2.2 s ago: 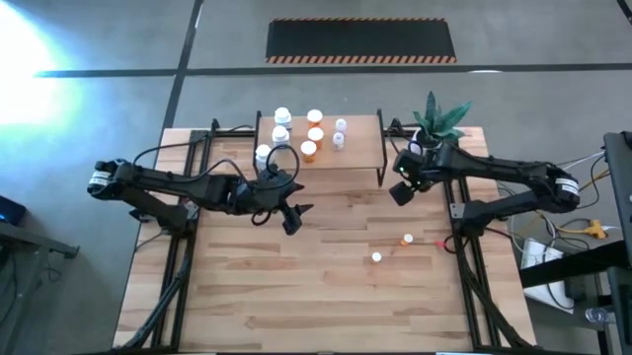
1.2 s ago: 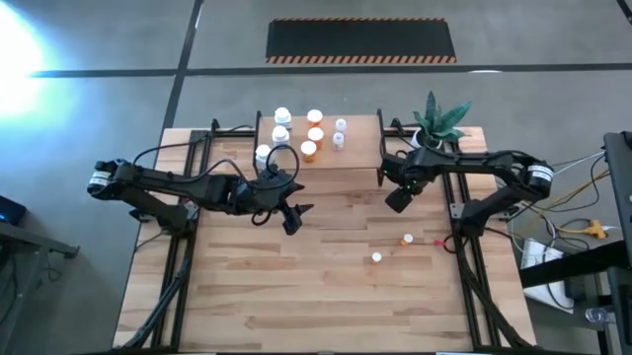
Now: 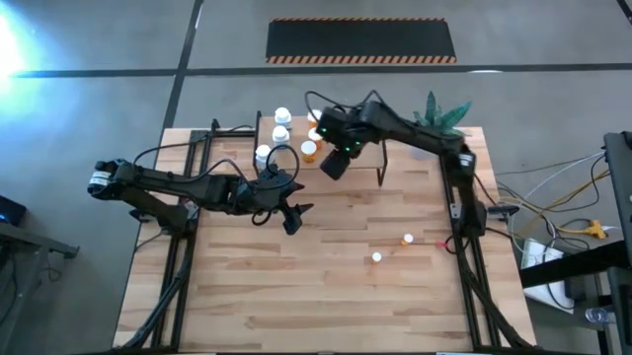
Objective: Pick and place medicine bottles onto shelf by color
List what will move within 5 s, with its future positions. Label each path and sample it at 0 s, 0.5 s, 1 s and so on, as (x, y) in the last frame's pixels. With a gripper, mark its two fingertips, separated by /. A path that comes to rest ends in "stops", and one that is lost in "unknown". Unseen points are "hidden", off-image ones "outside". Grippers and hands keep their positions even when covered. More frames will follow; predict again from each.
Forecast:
robot's right gripper: (338, 160)/(342, 155) (335, 160)/(340, 154) (333, 154)/(342, 141) (354, 165)/(362, 149) (409, 223)/(418, 212) (407, 237)/(412, 225) (405, 238)/(409, 226) (403, 239)/(405, 226) (407, 246)/(406, 233) (403, 247)/(402, 236) (383, 238)/(384, 233)

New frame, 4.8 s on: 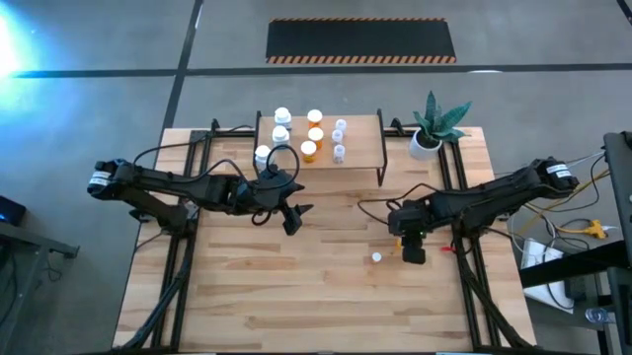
small orange pill bottle: (401, 243) hidden hidden hidden hidden hidden hidden (359, 126) (359, 126) hidden hidden
robot's left gripper: (304, 188)/(313, 204) (305, 190)/(312, 206) (295, 192)/(300, 208) (297, 188)/(303, 204) (297, 187)/(303, 203) (296, 187)/(303, 203) (282, 168)/(289, 185) (285, 172)/(292, 188) stops
robot's right gripper: (401, 246)/(400, 240) (360, 194)/(363, 190) (361, 134)/(365, 130) (361, 125)/(364, 121) (358, 127)/(362, 122) (359, 125)/(368, 113) (371, 206)/(374, 192) (379, 267)/(378, 248) (375, 268)/(374, 254) (369, 258)/(369, 252) (359, 154)/(362, 150)

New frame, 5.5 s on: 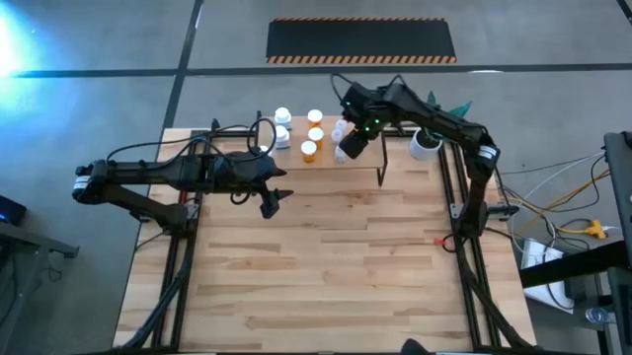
robot's left gripper: (286, 174)/(293, 190) (286, 174)/(293, 190) (286, 173)/(292, 189) (278, 139)/(288, 155) (262, 122)/(278, 134) (262, 117)/(280, 126) (249, 109)/(268, 115) (249, 111)/(268, 116) (284, 142)/(289, 146) (261, 172)/(261, 172) (253, 189)/(253, 189)
robot's right gripper: (354, 141)/(358, 137) (357, 144)/(362, 138) (362, 139)/(370, 127) (380, 164)/(380, 155) (396, 203)/(395, 199) (410, 202)/(410, 202) (401, 194)/(401, 194) (399, 200)/(399, 200) stops

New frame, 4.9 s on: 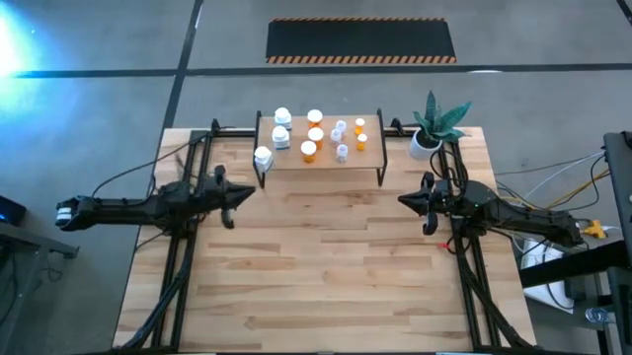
robot's left gripper: (256, 188)/(256, 188) (249, 187)/(249, 188) (249, 199)/(249, 199) (252, 207)/(252, 207) stops

